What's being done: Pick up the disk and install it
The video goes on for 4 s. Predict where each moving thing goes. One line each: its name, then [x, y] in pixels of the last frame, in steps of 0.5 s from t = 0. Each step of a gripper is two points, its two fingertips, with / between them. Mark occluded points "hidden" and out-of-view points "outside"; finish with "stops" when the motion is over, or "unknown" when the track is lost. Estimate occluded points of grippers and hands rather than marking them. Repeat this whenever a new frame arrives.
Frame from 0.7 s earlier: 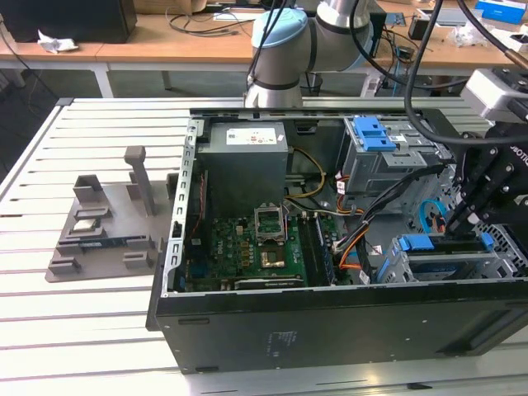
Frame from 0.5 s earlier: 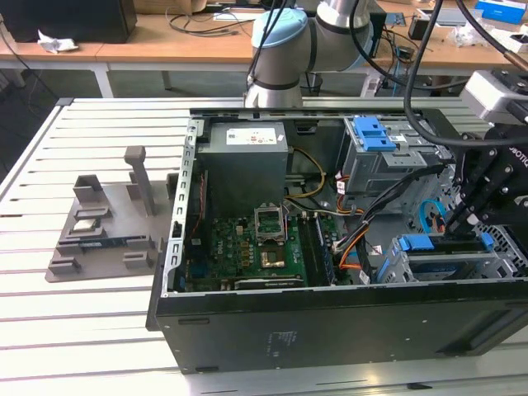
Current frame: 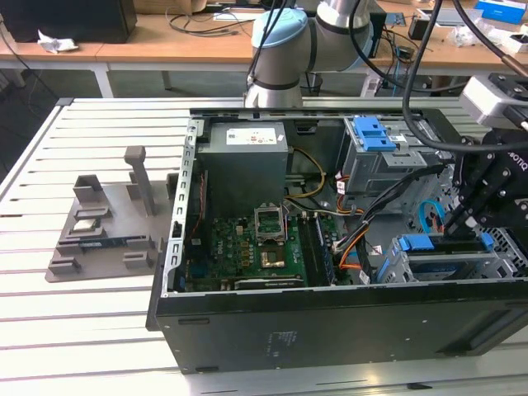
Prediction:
gripper: [457, 227]/[459, 231] [456, 228]/[458, 232] [456, 229]/[459, 233] [455, 231]/[458, 235] [454, 232]/[457, 236] [453, 230]/[458, 239] [456, 225]/[462, 234] [466, 217]/[469, 221] [477, 206]/[477, 206]

